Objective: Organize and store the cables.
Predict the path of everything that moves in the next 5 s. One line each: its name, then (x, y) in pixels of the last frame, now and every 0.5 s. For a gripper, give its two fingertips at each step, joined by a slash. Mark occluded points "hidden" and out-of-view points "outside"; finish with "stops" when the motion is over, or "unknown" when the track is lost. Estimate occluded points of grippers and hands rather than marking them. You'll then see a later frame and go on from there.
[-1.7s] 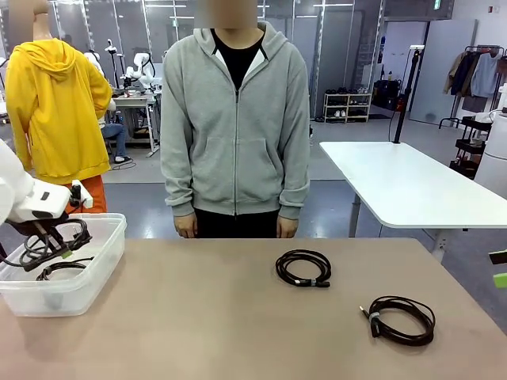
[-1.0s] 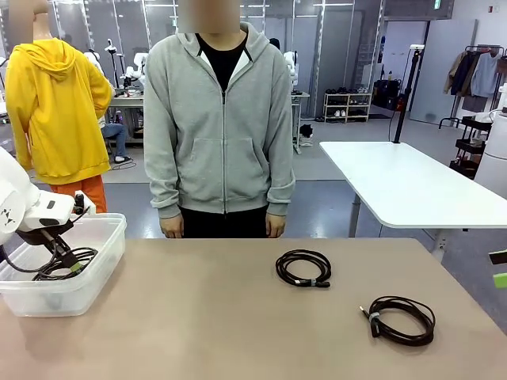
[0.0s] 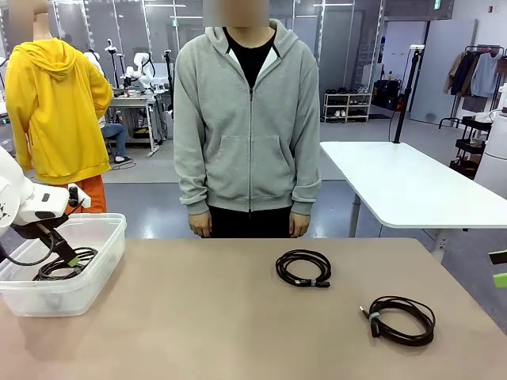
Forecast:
robot's left gripper: (73, 263)/(55, 244) (73, 263)/(55, 244) (73, 263)/(55, 244) (73, 263)/(55, 244) (67, 231)/(53, 210) (40, 238)/(44, 209) (35, 246)/(46, 210) (34, 248)/(44, 213) (34, 248)/(44, 213) (42, 250)/(54, 214) (43, 252)/(55, 216)
robot's right gripper: (490, 260)/(495, 280) (490, 260)/(495, 280) (490, 260)/(495, 280) (490, 260)/(495, 280) (480, 255)/(491, 284) (425, 252)/(438, 284) (413, 255)/(424, 287) (414, 255)/(425, 287) (414, 255)/(425, 287) (414, 256)/(426, 287) (414, 268)/(418, 295)

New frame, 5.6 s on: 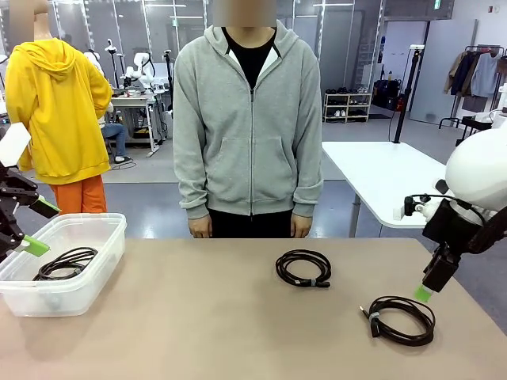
coiled black cable: (401, 321) (401, 321) (401, 321) (401, 321) (401, 321) (400, 320) (396, 318) (390, 300) (382, 279) (354, 276) (288, 276)
robot's right gripper: (430, 276)/(420, 298) (408, 298)/(381, 309) (393, 312)/(360, 315) (392, 321)/(359, 323) (390, 315)/(357, 317) (376, 317)/(366, 318) (375, 320)/(364, 321) (369, 309)/(363, 311) (357, 277)/(352, 279) (356, 279)/(350, 281) (266, 277)/(261, 280)

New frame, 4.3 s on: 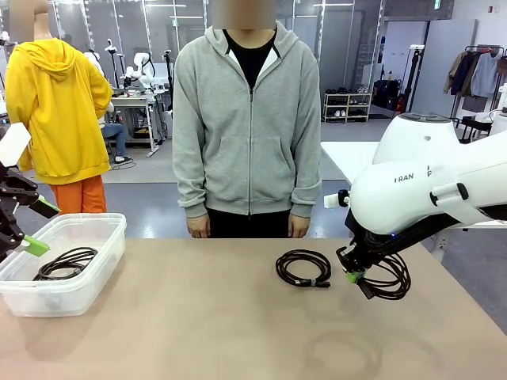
coiled black cable: (380, 275) (315, 276) (260, 279) (247, 292) (234, 306) (223, 317) stops
robot's left gripper: (43, 251)/(55, 215) (43, 251)/(55, 215) (43, 251)/(55, 215) (43, 252)/(55, 215) (43, 252)/(55, 215) (43, 252)/(55, 215) (43, 251)/(55, 215) (43, 251)/(55, 215) (43, 251)/(55, 215) (43, 251)/(55, 215) (62, 258)/(74, 222)
robot's right gripper: (358, 278)/(352, 279) (308, 278)/(303, 280) (234, 290)/(228, 293) (207, 323)/(200, 328) (219, 307)/(188, 330) (230, 288)/(201, 311) (287, 241)/(272, 259) (419, 242)/(423, 262) (470, 256)/(468, 274) stops

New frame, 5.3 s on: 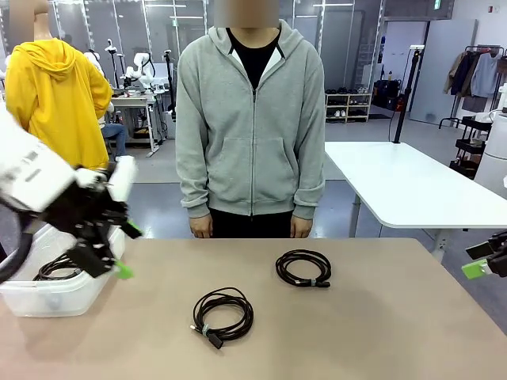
coiled black cable: (223, 317) (223, 317) (223, 317) (223, 317) (223, 317) (223, 317) (223, 317) (223, 307) (223, 289) (223, 274) (205, 251)
robot's left gripper: (127, 275)/(138, 236) (179, 284)/(187, 251) (194, 295)/(203, 262) (195, 322)/(209, 290) (197, 337)/(212, 305) (201, 341)/(215, 309) (200, 343)/(211, 319) (206, 336)/(209, 329) (212, 322)/(214, 317) (215, 283)/(217, 278) (215, 292)/(217, 287)

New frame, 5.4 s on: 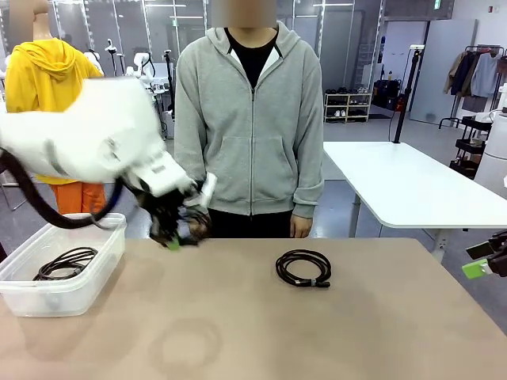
coiled black cable: (181, 227) (120, 196) (78, 210) (62, 233) (61, 249) (65, 259) stops
robot's left gripper: (178, 251)/(180, 247) (118, 212)/(118, 208) (83, 225)/(82, 222) (75, 245)/(73, 242) (75, 259)/(70, 255) (79, 257)/(65, 247) (80, 255)/(63, 244) (81, 256)/(63, 245) (81, 256)/(64, 245) (81, 256)/(64, 245) (77, 243)/(59, 231)
robot's right gripper: (469, 255)/(465, 271) (469, 255)/(465, 271) (469, 255)/(465, 272) (469, 255)/(465, 272) (469, 255)/(465, 272) (469, 255)/(465, 272) (469, 255)/(465, 272) (469, 255)/(465, 272) (469, 255)/(465, 272) (469, 255)/(465, 272) (459, 241)/(454, 261)

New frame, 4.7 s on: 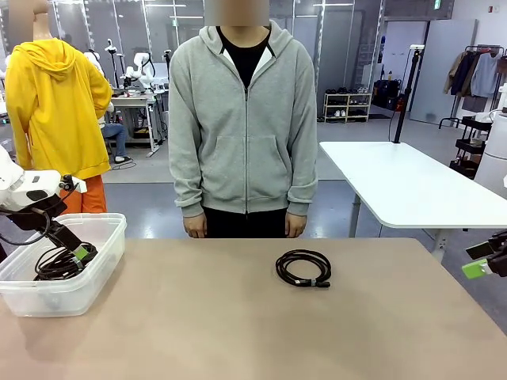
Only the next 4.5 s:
robot's left gripper: (81, 256)/(64, 245) (63, 232)/(44, 220) (44, 243)/(31, 218) (41, 249)/(27, 227) (45, 246)/(46, 211) (41, 259)/(55, 216) stops
robot's right gripper: (469, 255)/(465, 272) (435, 218)/(427, 239) (368, 231)/(359, 250) (369, 227)/(360, 245) (343, 236)/(345, 260) (317, 252)/(323, 275) (315, 262)/(321, 284) (312, 269)/(318, 289) (315, 284)/(316, 289) (313, 283)/(314, 287)

